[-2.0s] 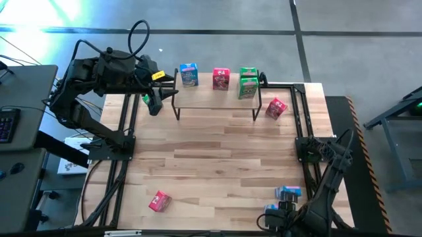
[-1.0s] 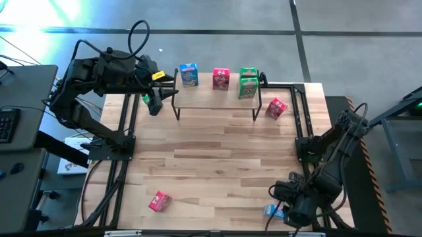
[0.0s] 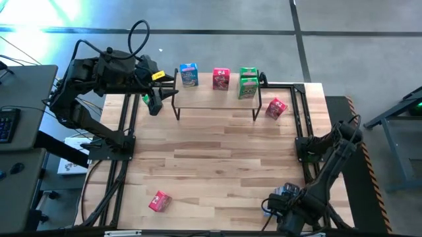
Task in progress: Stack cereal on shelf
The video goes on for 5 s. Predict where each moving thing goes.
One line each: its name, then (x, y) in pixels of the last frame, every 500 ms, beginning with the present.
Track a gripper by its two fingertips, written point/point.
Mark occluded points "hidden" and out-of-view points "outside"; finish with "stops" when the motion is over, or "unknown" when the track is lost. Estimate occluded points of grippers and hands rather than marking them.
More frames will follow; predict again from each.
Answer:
blue cereal box: (276, 212) (276, 212) (274, 210) (269, 203) hidden (234, 163) (227, 144) (222, 126) (220, 119) (218, 116) (216, 115)
robot's left gripper: (174, 79)/(178, 91) (174, 79)/(178, 91) (174, 79)/(178, 91) (174, 79)/(178, 91) (174, 79)/(178, 91) (174, 79)/(178, 91) (177, 82)/(178, 95) (190, 91)/(191, 103) (203, 98)/(204, 110) (210, 103)/(210, 115) (211, 105)/(211, 116)
robot's right gripper: (279, 217)/(281, 206) (278, 217)/(280, 206) (276, 215)/(277, 209) (265, 206)/(266, 200) (251, 186)/(253, 180) (239, 163)/(241, 158) (233, 145)/(235, 140) (228, 126)/(230, 121) (227, 120)/(228, 114) (226, 116)/(227, 111) (223, 115)/(223, 109)

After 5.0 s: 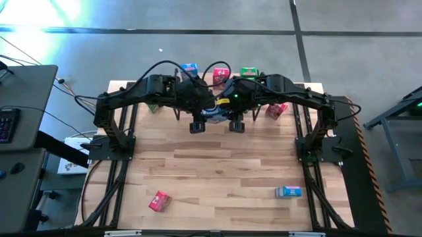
blue cereal box: (216, 115) (215, 114) (214, 114) (214, 114) (214, 114) (211, 105) (201, 91) (196, 86) (195, 86) (192, 87) (189, 87)
robot's left gripper: (211, 105)/(211, 116) (211, 105)/(211, 116) (211, 105)/(212, 116) (212, 106)/(212, 114) (212, 107)/(212, 114) (208, 99)/(209, 107) (193, 79)/(195, 87) (190, 78)/(192, 85) (190, 81)/(192, 87) (189, 84)/(191, 89) (184, 82)/(185, 87)
robot's right gripper: (223, 115)/(223, 109) (221, 116)/(221, 110) (219, 115)/(219, 109) (219, 116)/(219, 110) (219, 117)/(219, 108) (224, 112)/(224, 100) (238, 91)/(240, 80) (265, 78)/(268, 66) (287, 83)/(289, 71) (282, 95)/(283, 84) (271, 108)/(273, 98)

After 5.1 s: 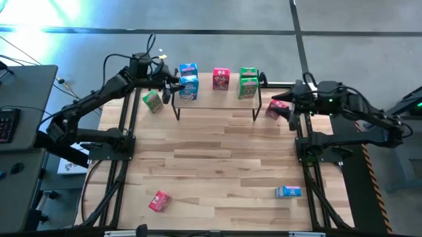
robot's left gripper: (183, 82)/(185, 87) (186, 83)/(187, 88) (184, 79)/(185, 84) (184, 78)/(185, 83) (186, 79)/(187, 85) (185, 79)/(186, 85) (184, 80)/(186, 86) (181, 77)/(184, 86) (179, 76)/(182, 85) (171, 78)/(175, 87) (160, 103)/(165, 110)

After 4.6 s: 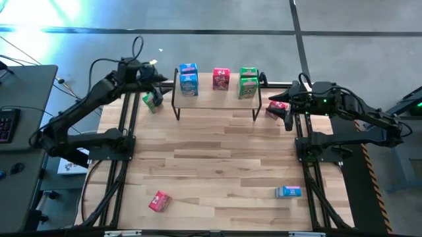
pink cereal box: (160, 201) (160, 201) (160, 201) (160, 201) (160, 201) (160, 201) hidden hidden hidden (175, 180) (182, 154)
robot's left gripper: (168, 80)/(172, 89) (159, 109)/(164, 116) (158, 132)/(165, 135) (155, 159)/(164, 163) (156, 179)/(165, 182) (152, 193)/(164, 197) (154, 196)/(166, 200) (155, 199)/(164, 202) (159, 197)/(165, 200) (171, 175)/(175, 180) (179, 149)/(181, 154)

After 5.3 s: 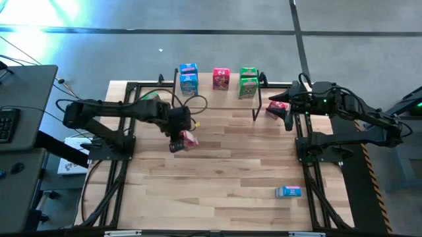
pink cereal box: (187, 139) (185, 128) (191, 131) (196, 135) stops
robot's left gripper: (181, 136)/(183, 142) (179, 124)/(179, 130) (186, 128)/(186, 134) (192, 131)/(191, 137) (194, 132)/(193, 139) (195, 133)/(193, 140) (197, 132)/(195, 142) (194, 124)/(192, 136) (190, 113)/(191, 126) (177, 104)/(182, 115) (163, 99)/(168, 109)

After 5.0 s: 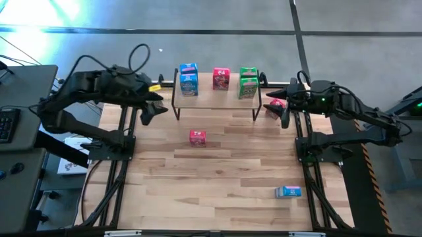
pink cereal box: (197, 138) (197, 138) (197, 138) (197, 138) (197, 138) (197, 138) (197, 138) (197, 138) (197, 138) (196, 134) (195, 123)
robot's left gripper: (163, 99)/(168, 109) (154, 95)/(158, 106) (150, 92)/(154, 103) stops
robot's right gripper: (263, 105)/(265, 95) (248, 105)/(250, 95) (231, 103)/(233, 93) (216, 105)/(217, 95) (207, 117)/(208, 107) (200, 130)/(201, 121) (198, 139)/(200, 130) (200, 139)/(202, 130) (200, 141)/(202, 132) (200, 139)/(201, 134) (193, 135)/(194, 129)

